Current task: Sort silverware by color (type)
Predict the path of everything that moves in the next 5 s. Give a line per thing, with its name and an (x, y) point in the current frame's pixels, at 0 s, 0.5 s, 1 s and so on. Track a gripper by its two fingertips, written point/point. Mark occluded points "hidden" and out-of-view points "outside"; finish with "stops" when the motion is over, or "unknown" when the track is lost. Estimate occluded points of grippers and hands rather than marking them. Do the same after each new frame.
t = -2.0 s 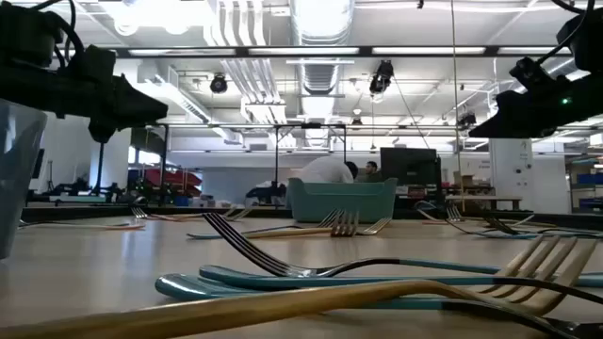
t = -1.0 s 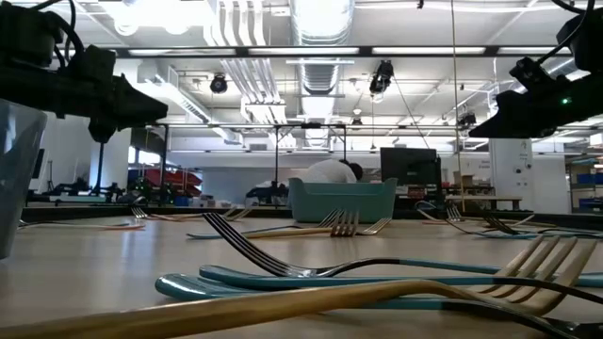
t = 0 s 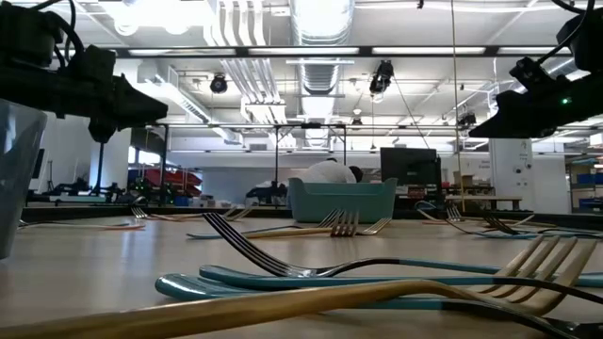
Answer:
robot's right gripper: (471, 148)/(475, 148) (471, 149)/(475, 148) (471, 149)/(475, 147) (464, 130)/(469, 135) (463, 104)/(467, 112) (475, 100)/(480, 108) (462, 87)/(468, 94) (488, 124)/(499, 126) (481, 147)/(490, 147) (484, 178)/(496, 176) (501, 211)/(508, 208)

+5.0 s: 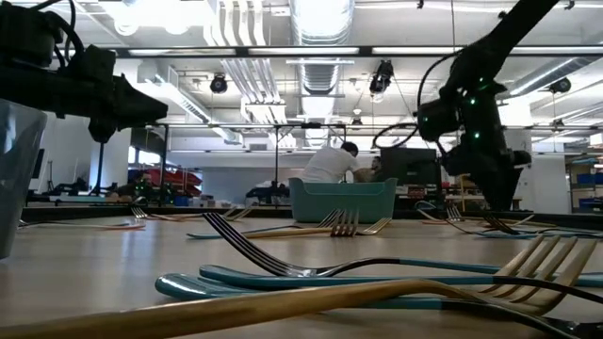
gold fork with pale handle: (494, 220) (494, 220) (453, 186) (412, 151) (371, 117) (347, 163) (341, 172) hidden hidden hidden hidden
robot's right gripper: (501, 211)/(508, 208) (491, 227)/(497, 224) (491, 223)/(492, 223) (461, 182)/(462, 182) (368, 123)/(369, 123) (342, 159)/(342, 159) (349, 178)/(349, 178) (353, 187)/(353, 187) (354, 167)/(356, 167) (413, 167)/(420, 166) (458, 193)/(466, 190)

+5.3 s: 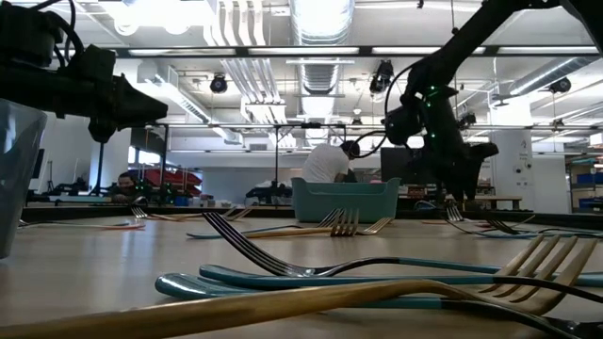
silver fork: (473, 221) (473, 221) (471, 222) (462, 219) (453, 216) hidden hidden hidden hidden hidden hidden
robot's right gripper: (465, 200)/(474, 197) (463, 208)/(473, 206) (466, 224)/(476, 223) (470, 224)/(470, 224) (443, 193)/(444, 193) (410, 133)/(410, 134) (421, 47)/(421, 48) outside outside outside outside

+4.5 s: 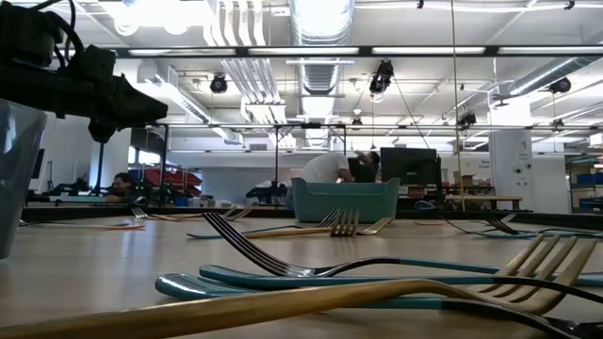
robot's right gripper: outside outside outside outside outside (508, 126)/(500, 125) (535, 177)/(524, 177) (559, 206)/(547, 205) (556, 217)/(544, 215) (566, 242)/(552, 239) (559, 241)/(558, 240)

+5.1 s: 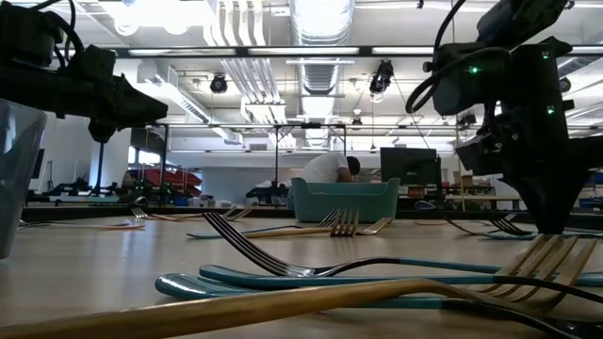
dark fork with teal handle: (560, 231) (546, 203) (499, 190) (452, 178) (401, 153) (345, 106) (338, 92) (338, 92) (339, 95) (337, 95) (326, 89)
robot's left gripper: (166, 115)/(167, 110) (166, 115)/(167, 110) (166, 115)/(167, 110) (166, 112)/(167, 108) (168, 91)/(168, 83) (175, 60)/(172, 50) (226, 69)/(226, 61) (270, 85)/(270, 73) (312, 90)/(308, 64) (322, 93)/(322, 74) (324, 96)/(325, 79)
robot's right gripper: (557, 237)/(556, 237) (538, 205)/(538, 205) (465, 179)/(464, 179) (423, 165)/(423, 165) (378, 135)/(378, 135) (335, 76)/(336, 77) (334, 72)/(334, 72) (334, 72)/(334, 72) (335, 76)/(335, 76) (333, 76)/(333, 77) (325, 68)/(325, 68)

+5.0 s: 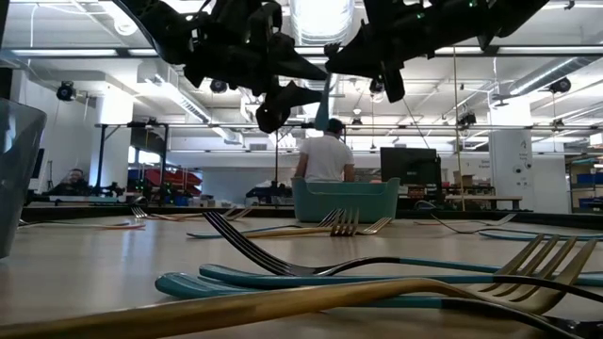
dark fork with teal handle: (326, 89) (321, 73) (320, 76) (299, 79) (209, 68) (155, 62) hidden hidden hidden hidden hidden
robot's left gripper: (324, 96)/(325, 79) (326, 89)/(326, 79) (324, 82)/(324, 82) (319, 85)/(319, 85) (258, 100)/(258, 100) (104, 22)/(104, 22) outside outside outside outside (139, 11)/(133, 1)
robot's right gripper: (325, 68)/(325, 68) (321, 53)/(321, 54) (321, 57)/(322, 57) (326, 71)/(330, 78) (388, 97)/(394, 105) (405, 120)/(409, 124) (408, 160)/(411, 163) (408, 159)/(410, 161) (408, 161)/(410, 163) (490, 199)/(491, 200) (510, 221)/(510, 222)

